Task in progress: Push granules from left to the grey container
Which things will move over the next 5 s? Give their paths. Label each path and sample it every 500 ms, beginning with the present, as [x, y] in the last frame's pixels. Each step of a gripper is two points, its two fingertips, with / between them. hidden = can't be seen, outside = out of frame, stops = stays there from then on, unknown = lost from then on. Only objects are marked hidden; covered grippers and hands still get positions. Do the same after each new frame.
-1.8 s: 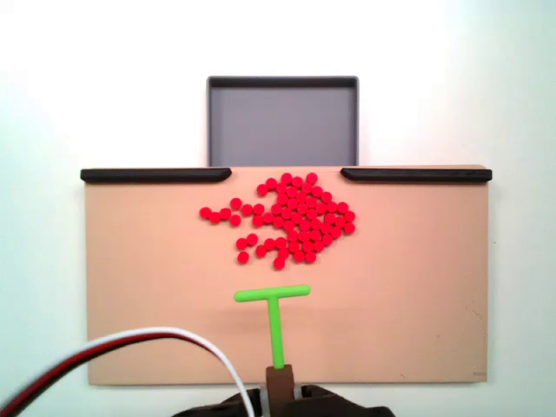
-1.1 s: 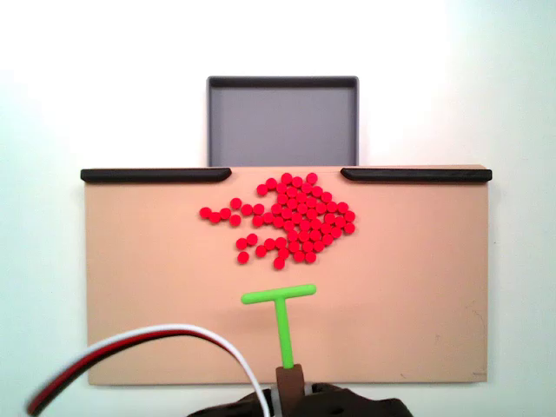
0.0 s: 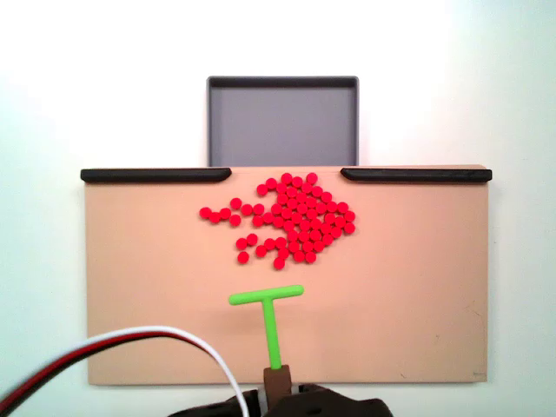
green T-shaped pusher: [272, 337] [272, 338] [242, 341] [189, 342] [170, 311] [149, 269] [129, 247] [129, 230] [137, 233] [154, 230] [172, 224]
gripper: [261, 389]/[295, 386] [259, 389]/[293, 387] [223, 390]/[258, 391] [157, 379]/[189, 391] [124, 327]/[145, 354] [99, 274]/[110, 304] [82, 244]/[89, 276] [83, 224]/[89, 254] [94, 224]/[99, 254] [112, 221]/[116, 250] [130, 216]/[134, 244]

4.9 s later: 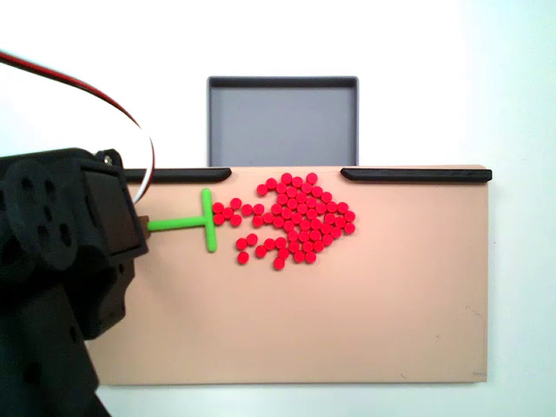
green T-shaped pusher: [170, 224] [177, 222] [185, 220] [195, 220] [204, 216] [213, 212] [218, 206] [221, 201] [227, 193] [224, 227] [212, 290]
red granules: [292, 219] [292, 219] [293, 219] [294, 219] [295, 218] [296, 216] [297, 214] [298, 212] [298, 209] stops
gripper: [129, 216]/[132, 244] [136, 214]/[140, 242] [144, 213]/[148, 241] [155, 212]/[159, 240] [163, 210]/[169, 238] [172, 207]/[178, 234] [177, 205]/[186, 231] [180, 204]/[192, 228] [187, 203]/[202, 226] [186, 250]/[207, 268] [179, 327]/[208, 340]

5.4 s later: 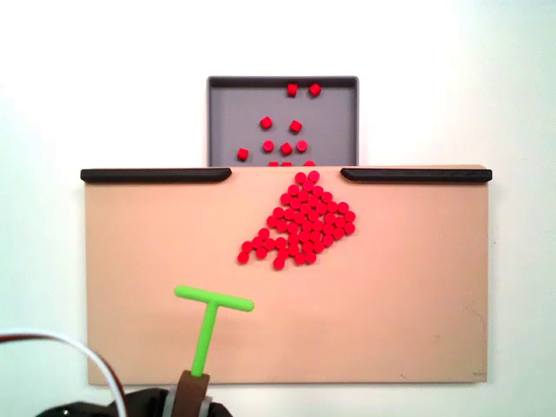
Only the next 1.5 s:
green T-shaped pusher: [203, 341] [243, 380] [256, 376] [261, 376]
gripper: [173, 388]/[208, 398] [228, 415]/[264, 415] [239, 415]/[275, 415] [239, 415]/[275, 415]

